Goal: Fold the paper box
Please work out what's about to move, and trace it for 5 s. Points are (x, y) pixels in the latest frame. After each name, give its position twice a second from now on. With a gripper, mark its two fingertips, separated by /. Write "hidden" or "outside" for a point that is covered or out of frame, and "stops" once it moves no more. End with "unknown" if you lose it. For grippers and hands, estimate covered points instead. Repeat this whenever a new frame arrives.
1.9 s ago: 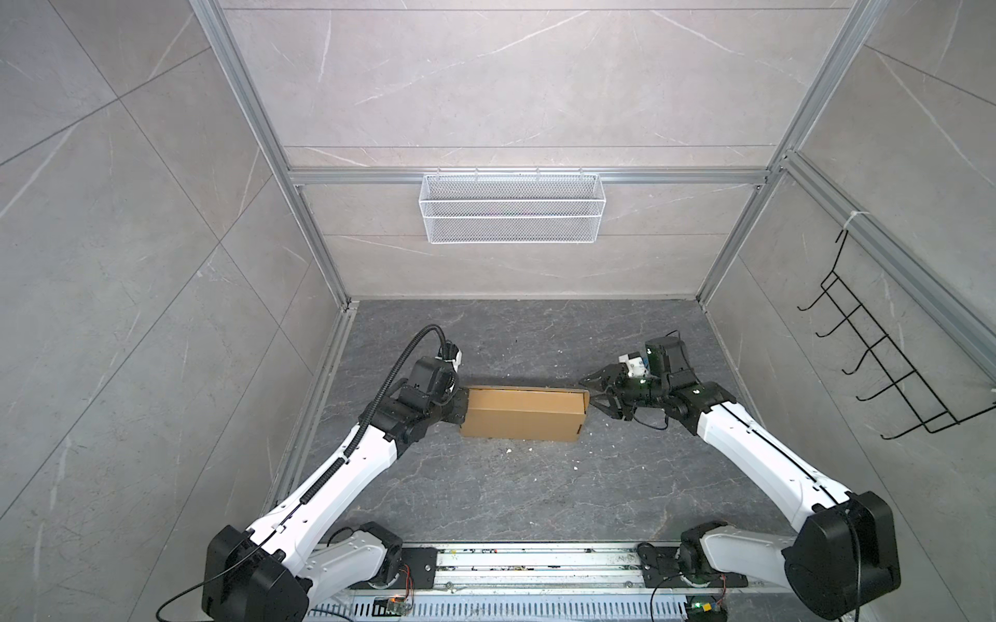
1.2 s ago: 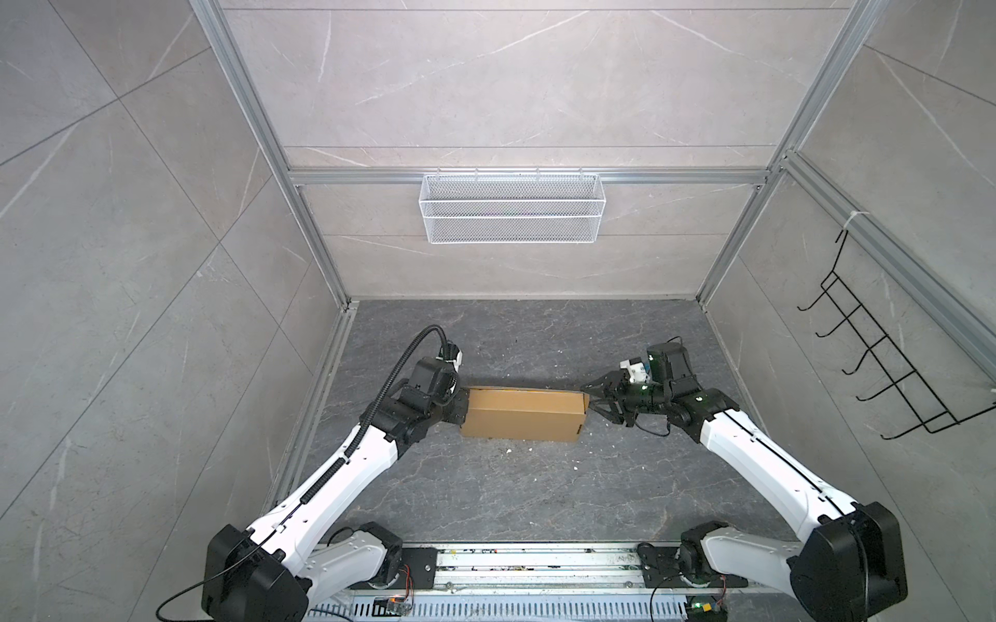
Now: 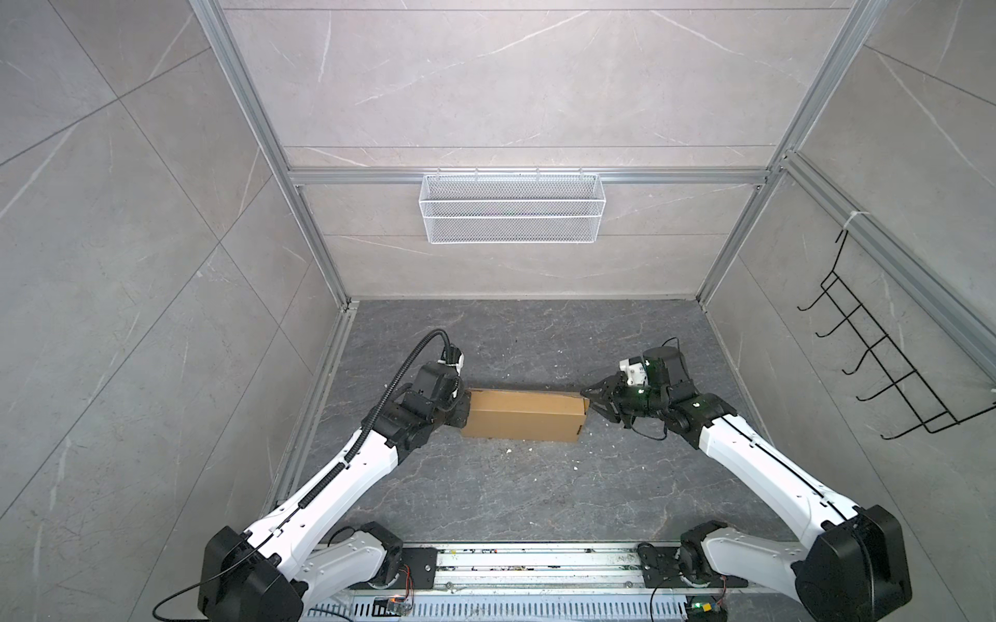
left gripper: (468, 415)/(470, 407) (468, 417)/(470, 409) (465, 421)/(467, 414) (468, 418)/(470, 411) (475, 412)/(476, 404) (475, 414)/(476, 406) (472, 417)/(473, 409) (470, 425)/(473, 415) (476, 426)/(479, 417) (478, 420)/(481, 412) (461, 397)/(461, 390)

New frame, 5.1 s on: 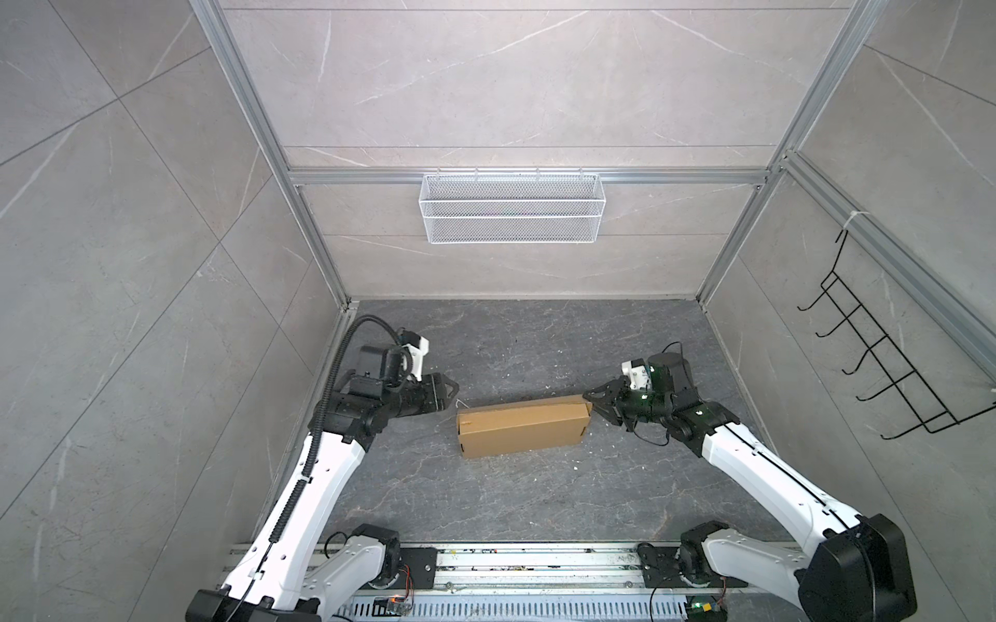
left gripper: (458, 392)/(458, 386) (454, 409)/(451, 399) (451, 427)/(445, 412) (451, 431)/(444, 414) (454, 423)/(447, 407) (456, 414)/(450, 398) (458, 413)/(450, 399) (457, 410)/(451, 396) (454, 408)/(458, 389) (454, 407)/(457, 391) (452, 409)/(452, 395)

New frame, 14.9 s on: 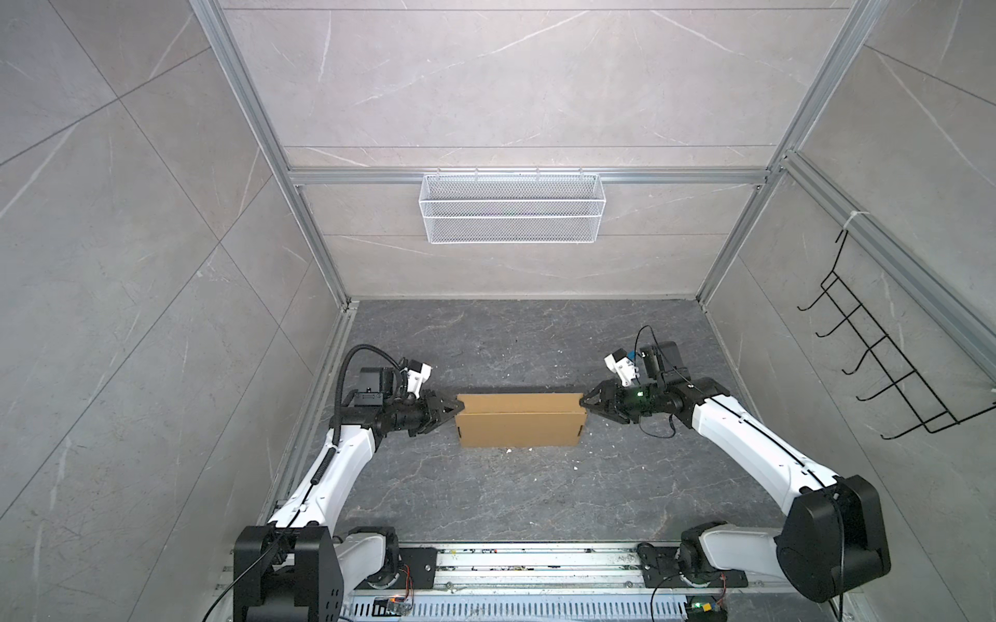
brown cardboard box: (521, 420) (521, 420) (521, 420) (521, 419) (523, 418) (526, 418) (528, 423) (528, 425) (528, 428) (528, 447) (531, 468)
left gripper: (464, 407)/(464, 403) (464, 407)/(464, 403) (464, 407)/(464, 403) (465, 405)/(465, 401) (468, 405)/(468, 400) (472, 407)/(472, 401) (473, 415)/(473, 409) (473, 418)/(473, 412) (475, 424)/(475, 418) (478, 447)/(477, 441) (478, 446)/(478, 440)
right gripper: (579, 400)/(580, 404) (578, 400)/(579, 404) (576, 400)/(578, 404) (577, 400)/(578, 404) (579, 402)/(581, 407) (582, 406)/(584, 411) (584, 418)/(585, 423) (582, 426)/(584, 431) (582, 432)/(584, 436) (583, 448)/(584, 453) (585, 449)/(587, 454)

